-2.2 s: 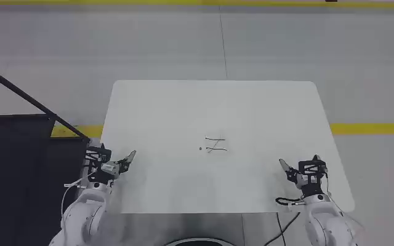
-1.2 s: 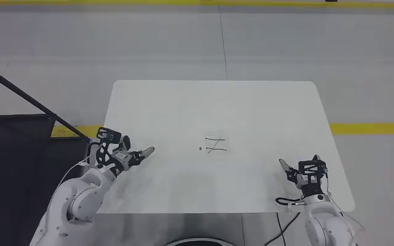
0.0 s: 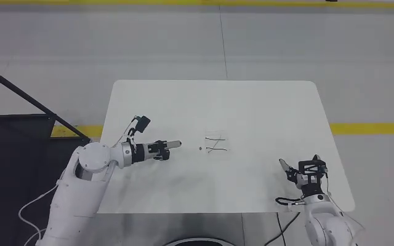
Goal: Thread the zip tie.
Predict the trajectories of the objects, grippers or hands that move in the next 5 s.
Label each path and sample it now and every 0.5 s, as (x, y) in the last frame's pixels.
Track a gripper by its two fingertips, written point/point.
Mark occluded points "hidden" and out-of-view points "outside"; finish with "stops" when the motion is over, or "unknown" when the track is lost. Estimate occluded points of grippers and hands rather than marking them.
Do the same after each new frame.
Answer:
black zip tie: (215, 139) (215, 139) (215, 139) (215, 139) (215, 139) (215, 139) (215, 139) (215, 138) (214, 137) (210, 146) (206, 155)
robot's left gripper: (168, 152)/(180, 143) (172, 152)/(184, 139) (184, 141)/(200, 134) (194, 139)/(206, 136) (197, 138)/(208, 136) (201, 137)/(212, 135) (204, 137)/(210, 136) (207, 136)/(207, 136) (205, 135)/(205, 135) (198, 139)/(198, 139) (193, 152)/(193, 152)
robot's right gripper: (279, 161)/(318, 157) (279, 161)/(318, 157) (279, 161)/(318, 157) (279, 161)/(318, 157) (279, 161)/(318, 157) (279, 161)/(318, 157) (279, 161)/(318, 157) (279, 161)/(318, 157) (279, 161)/(318, 157) (279, 161)/(318, 157) (264, 162)/(301, 152)

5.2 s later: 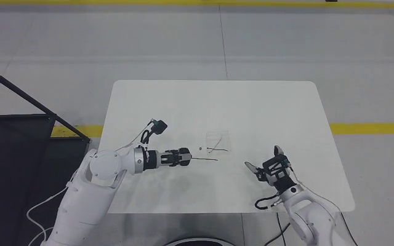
black zip tie: (204, 159) (203, 161) (205, 159) (207, 161) (208, 162) (209, 162) (209, 163) (209, 163) (210, 164) (211, 159) (215, 150)
robot's left gripper: (192, 156)/(192, 156) (192, 158)/(192, 158) (192, 156)/(193, 156) (193, 157)/(193, 157) (196, 159)/(196, 159) (197, 159)/(197, 159) (197, 160)/(197, 160) (197, 160)/(197, 160) (198, 161)/(198, 161) (195, 153)/(201, 155) (194, 147)/(201, 151)
robot's right gripper: (245, 164)/(278, 147) (232, 166)/(262, 144) (228, 182)/(240, 158) (225, 183)/(237, 160) (223, 169)/(227, 160) (216, 166)/(219, 162) (214, 166)/(217, 162) (214, 165)/(215, 163) (215, 164)/(215, 163) (218, 159)/(218, 159) (222, 153)/(222, 153)

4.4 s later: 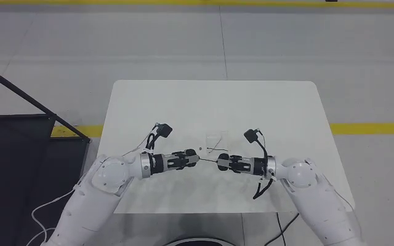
black zip tie: (211, 161) (214, 151) (217, 147) (219, 143) (218, 142) (218, 142) (218, 142) (217, 143) (217, 143) (214, 140) (192, 139)
robot's left gripper: (197, 157)/(201, 158) (191, 145)/(199, 149) (195, 149)/(202, 150) (199, 140)/(208, 148) (208, 137)/(214, 142) (212, 136)/(216, 138) (214, 136)/(217, 138) (215, 137)/(217, 138) (216, 137)/(216, 138) (215, 136)/(215, 136) (190, 131)/(190, 131)
robot's right gripper: (216, 161)/(216, 161) (222, 153)/(222, 153) (222, 153)/(222, 153) (226, 147)/(226, 147) (223, 146)/(223, 146) (224, 146)/(224, 146) (223, 146)/(223, 146) (223, 146)/(223, 146) (223, 146)/(223, 146) (223, 146)/(224, 144) (225, 150)/(235, 140)

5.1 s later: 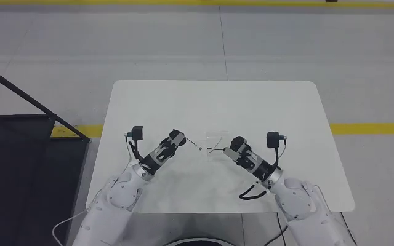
black zip tie: (187, 139) (176, 142) (171, 143) (162, 136) (161, 135) (160, 135) (160, 135) (165, 138) (171, 141) (185, 150) (190, 154)
black zip tie: (217, 149) (217, 149) (217, 149) (217, 149) hidden hidden hidden hidden (211, 145) (229, 140) (230, 137)
robot's left gripper: (183, 132)/(183, 132) (170, 137)/(170, 137) (169, 137)/(169, 137) (159, 131)/(159, 131) (158, 131)/(158, 131) (158, 130)/(158, 130) (158, 130)/(158, 130) (159, 130)/(159, 131) (168, 135)/(168, 135) (183, 144)/(183, 144) (189, 148)/(189, 148)
robot's right gripper: (225, 150)/(235, 140) (205, 156)/(230, 138) (198, 156)/(232, 136) (193, 157)/(222, 137) (201, 149)/(212, 141) (200, 151)/(212, 142) (203, 149)/(210, 143) (207, 145)/(209, 144) (212, 136)/(212, 136) (227, 130)/(228, 130) (228, 132)/(229, 132)

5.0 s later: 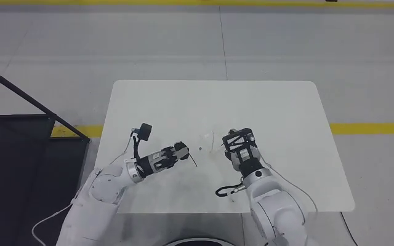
black zip tie: (190, 154) (196, 159) (202, 164) (204, 165) (205, 165) (205, 165) (205, 166) (205, 166) stops
black zip tie: (230, 137) (221, 145) (212, 153) (209, 155) (207, 156) (206, 157) (205, 158) (203, 159) (202, 161) stops
robot's left gripper: (189, 148)/(189, 148) (202, 161)/(202, 161) (205, 159)/(205, 160) (206, 159)/(206, 159) (206, 159)/(206, 159) (206, 159)/(206, 159) (206, 159)/(206, 159) (207, 159)/(207, 160) (207, 159)/(207, 160) (207, 159)/(207, 159) (208, 163)/(208, 163)
robot's right gripper: (228, 132)/(229, 132) (222, 134)/(223, 133) (206, 151)/(207, 150) (206, 152)/(206, 152) (204, 154)/(204, 154) (203, 152)/(204, 152) (202, 153)/(203, 152) (201, 155)/(201, 155) (198, 159)/(198, 159) (195, 165)/(196, 164) (200, 160)/(200, 160)

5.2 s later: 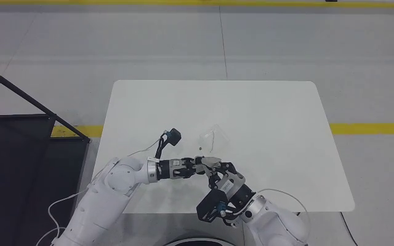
black zip tie: (205, 172) (206, 176) (207, 180) (206, 180) (205, 177) (205, 172) (206, 170) (206, 169) (206, 169) stops
black zip tie: (203, 164) (205, 166) (207, 163) (206, 166) (204, 169) (202, 172) (203, 172) (202, 170) (203, 169) (205, 166) (205, 167)
robot's left gripper: (208, 165)/(209, 165) (210, 170)/(210, 170) (209, 175)/(209, 175) (209, 176)/(209, 177) (208, 171)/(208, 171) (208, 167)/(208, 168) (207, 164)/(207, 164) (206, 161)/(206, 162) (207, 161)/(207, 161) (207, 163)/(207, 163) (208, 164)/(208, 165)
robot's right gripper: (202, 158)/(202, 158) (202, 158)/(202, 158) (207, 156)/(207, 156) (204, 159)/(204, 159) (201, 166)/(202, 166) (197, 177)/(197, 176) (196, 179)/(197, 179) (196, 179)/(196, 179) (197, 176)/(197, 175) (203, 165)/(204, 164) (203, 163)/(203, 163)

